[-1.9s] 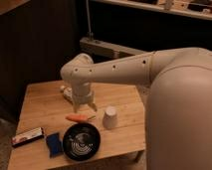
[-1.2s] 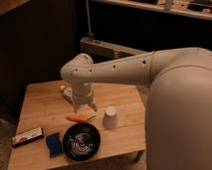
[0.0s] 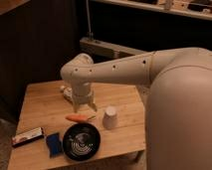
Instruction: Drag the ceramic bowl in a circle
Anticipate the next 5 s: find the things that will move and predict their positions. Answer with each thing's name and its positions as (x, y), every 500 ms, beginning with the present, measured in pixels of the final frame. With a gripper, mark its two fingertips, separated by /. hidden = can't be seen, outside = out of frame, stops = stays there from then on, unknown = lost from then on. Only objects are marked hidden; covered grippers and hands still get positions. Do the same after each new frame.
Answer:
black ceramic bowl: (81, 142) (81, 142) (81, 142) (81, 142) (81, 142) (81, 142) (81, 142) (81, 142) (81, 142) (80, 142) (75, 142)
robot's right gripper: (75, 111)/(95, 109) (75, 111)/(95, 109) (75, 111)/(95, 109) (75, 110)/(96, 108) (82, 111)/(101, 110) (83, 122)/(102, 121) (84, 135)/(102, 131) (86, 140)/(104, 136) (86, 141)/(104, 137) (86, 140)/(102, 136) (90, 136)/(94, 135)

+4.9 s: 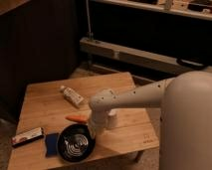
black ceramic bowl: (76, 144) (71, 137) (68, 130) (68, 123) (72, 122) (81, 132) (92, 147) (86, 153) (67, 147) (49, 140) (57, 133)
orange carrot: (79, 118) hidden hidden (84, 110) hidden hidden (85, 117) (88, 114) stops
blue sponge: (52, 145) (48, 145) (47, 144) (47, 143) (46, 143) (46, 143) (46, 143) (46, 143) (39, 140) (31, 135) (32, 133)
flat printed box: (28, 137) (27, 137) (25, 137) (24, 138) (23, 138) (23, 138) (23, 138) (23, 138) (22, 136) (20, 134) (18, 133)
robot's right gripper: (90, 137)/(95, 135) (88, 131)/(89, 130) (81, 118)/(82, 117) (84, 113)/(85, 113) (86, 114)/(88, 114) (100, 126)/(102, 126) (111, 142)/(112, 142) (102, 143)/(104, 143) (80, 136)/(82, 135) (65, 127)/(66, 126) (67, 122)/(69, 122)

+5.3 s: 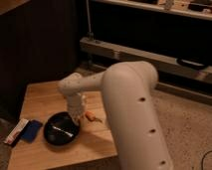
black ceramic bowl: (62, 129) (83, 133) (86, 140) (79, 147) (60, 146) (64, 138) (74, 129) (87, 126) (82, 140) (68, 152) (60, 145)
orange carrot: (88, 114) (88, 114) (88, 113) (88, 114) (88, 114) (88, 114) (88, 113) (90, 110) stops
white cup: (113, 118) (113, 118) (113, 118) (113, 118) (113, 118) (113, 118) (113, 118) (116, 118) (118, 117) stops
robot's right gripper: (78, 123)/(79, 122) (100, 126)/(101, 126) (110, 135)/(111, 134) (98, 137)/(99, 136) (75, 132)/(76, 131) (67, 124)/(68, 124) (83, 119)/(84, 119) (105, 121)/(106, 120) (100, 130)/(102, 130) (80, 140)/(81, 139) (73, 132)/(74, 132)

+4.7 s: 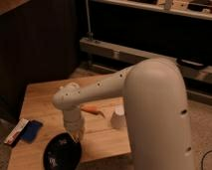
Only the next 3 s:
black ceramic bowl: (62, 155) (58, 138) (62, 125) (78, 126) (71, 134) (64, 143) (57, 151)
robot's right gripper: (77, 139)/(78, 139) (72, 125)/(74, 124) (76, 116)/(78, 116) (93, 118)/(94, 117) (106, 125)/(107, 125) (94, 135)/(95, 135) (71, 135)/(73, 134)

